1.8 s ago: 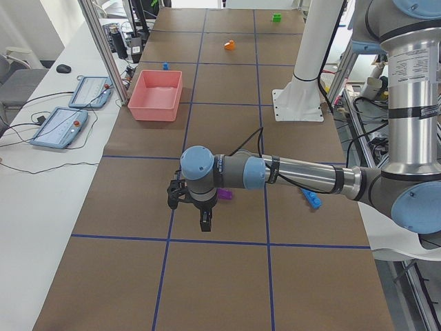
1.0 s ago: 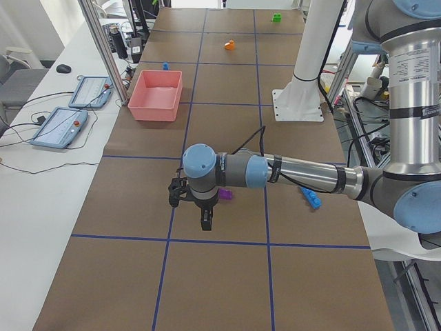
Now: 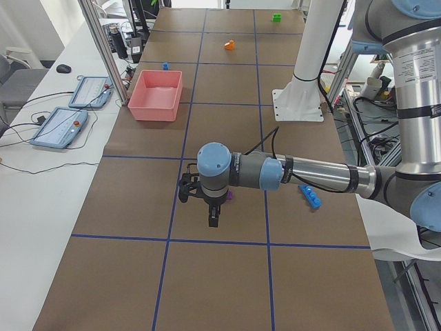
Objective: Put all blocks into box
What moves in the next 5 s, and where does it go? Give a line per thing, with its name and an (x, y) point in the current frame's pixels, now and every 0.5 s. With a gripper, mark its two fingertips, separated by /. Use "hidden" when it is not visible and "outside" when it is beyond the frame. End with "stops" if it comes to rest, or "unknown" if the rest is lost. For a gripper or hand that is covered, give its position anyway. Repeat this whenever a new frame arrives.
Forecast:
orange block: (229, 45) (229, 45) (229, 45) (229, 45) (228, 45) (227, 45) (215, 50) (191, 59) (168, 67) (163, 77) (162, 87)
purple block: (224, 194) hidden hidden hidden hidden (224, 194) (224, 194) (224, 194) (224, 194) (222, 188) (221, 180)
robot's left gripper: (214, 222)/(217, 198) (215, 219)/(219, 195) (215, 219)/(219, 195) (215, 219)/(220, 195) (215, 219)/(219, 195) (213, 209)/(216, 186) (217, 196)/(219, 176) (216, 197)/(219, 179) (218, 198)/(221, 181) (219, 199)/(223, 183) (217, 200)/(220, 190)
robot's right gripper: (227, 9)/(226, 5) (228, 16)/(226, 12) (226, 30)/(229, 26) (227, 42)/(231, 37) (227, 47)/(231, 41) (229, 48)/(230, 45) (215, 47)/(217, 45) (189, 51)/(191, 49) (167, 65)/(170, 63) (160, 78)/(164, 76) (154, 73)/(164, 68)

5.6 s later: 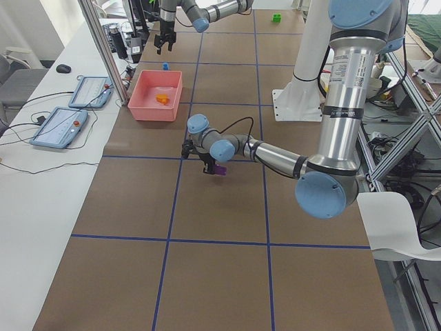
purple block: (218, 170) (200, 141) (182, 113) (164, 84) (165, 99) (170, 105) stops
green block: (276, 17) (276, 17) (276, 17) (276, 17) (276, 17) (276, 17) (276, 17) (275, 17) (273, 17) (249, 15) (225, 16)
robot's left gripper: (212, 173)/(214, 168) (195, 125)/(196, 119) (173, 92)/(173, 87) (160, 88)/(160, 83) (159, 87)/(158, 74) (167, 80)/(166, 66) (171, 78)/(169, 64) (173, 80)/(171, 67) (186, 106)/(185, 91) (209, 131)/(212, 117) (230, 158)/(239, 145)
robot's right gripper: (159, 54)/(169, 51) (182, 35)/(188, 31) (206, 21)/(209, 16) (229, 17)/(230, 11) (249, 17)/(249, 11) (266, 17)/(264, 12) (275, 18)/(274, 13) (279, 19)/(277, 15) (272, 20)/(271, 18) (244, 17)/(245, 16) (213, 22)/(214, 20)

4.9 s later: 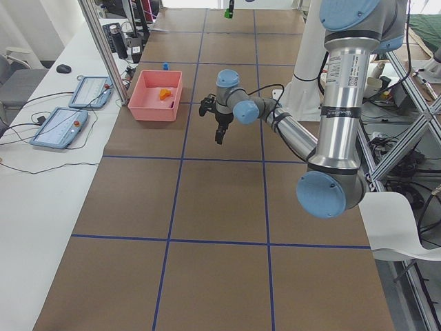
green block: (229, 13) (206, 32) (183, 50) (159, 69) (155, 80) (150, 91) (148, 97) stops
long blue block: hidden hidden hidden (310, 194) (310, 194) (310, 194) hidden hidden hidden hidden (200, 102)
robot's left gripper: (226, 154)/(234, 141) (256, 175)/(267, 162) (273, 184)/(286, 172) (283, 186)/(297, 175) (294, 190)/(309, 181) (303, 193)/(317, 184) (307, 193)/(313, 189) (294, 177)/(299, 173) (267, 149)/(271, 144) (228, 119)/(233, 115) (186, 100)/(190, 96)
robot's right gripper: (217, 20)/(218, 19) (193, 33)/(194, 32) (174, 55)/(176, 53) (160, 72)/(163, 70) (153, 71)/(161, 66) (150, 54)/(159, 49) (158, 58)/(165, 52) (161, 63)/(168, 56) (166, 68)/(172, 61) (168, 70)/(172, 65) (164, 65)/(164, 65)

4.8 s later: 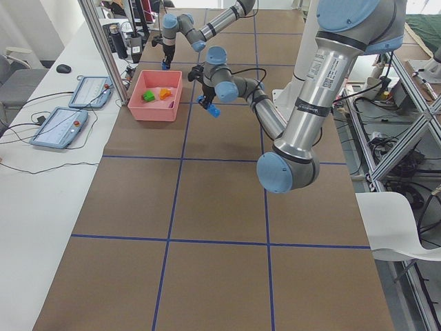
long blue block: (209, 106) (187, 97) (166, 88) (149, 85) (148, 99) (150, 101) (150, 101) hidden (150, 101) stops
small blue block: (165, 66) hidden hidden hidden hidden (161, 65) hidden hidden (174, 90) stops
robot's left gripper: (205, 108)/(209, 104) (166, 91)/(169, 87) (153, 86)/(157, 82) (142, 82)/(145, 79) (137, 82)/(142, 75) (133, 76)/(141, 64) (140, 107)/(150, 94) (136, 133)/(149, 119) (132, 146)/(144, 130) (136, 169)/(148, 152) (161, 194)/(172, 174)
robot's right gripper: (168, 69)/(169, 68) (162, 62)/(162, 62) (160, 64)/(164, 59) (163, 69)/(168, 61) (164, 69)/(167, 64) (162, 67)/(164, 64) (148, 61)/(150, 59) (147, 71)/(150, 69) (152, 69)/(159, 63) (177, 35)/(183, 29) (201, 8)/(204, 3)

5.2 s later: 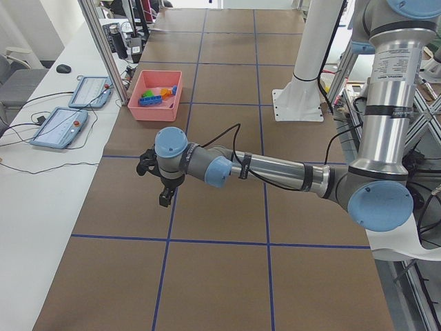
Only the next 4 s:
robot's left gripper: (167, 201)/(178, 181) (182, 215)/(190, 193) (195, 213)/(202, 191) (200, 212)/(206, 189) (205, 224)/(210, 201) (209, 228)/(213, 204) (210, 227)/(214, 204) (208, 224)/(212, 200) (208, 223)/(212, 200)
robot's right gripper: (209, 4)/outside (217, 2)/outside (218, 2)/outside (219, 3)/outside stops

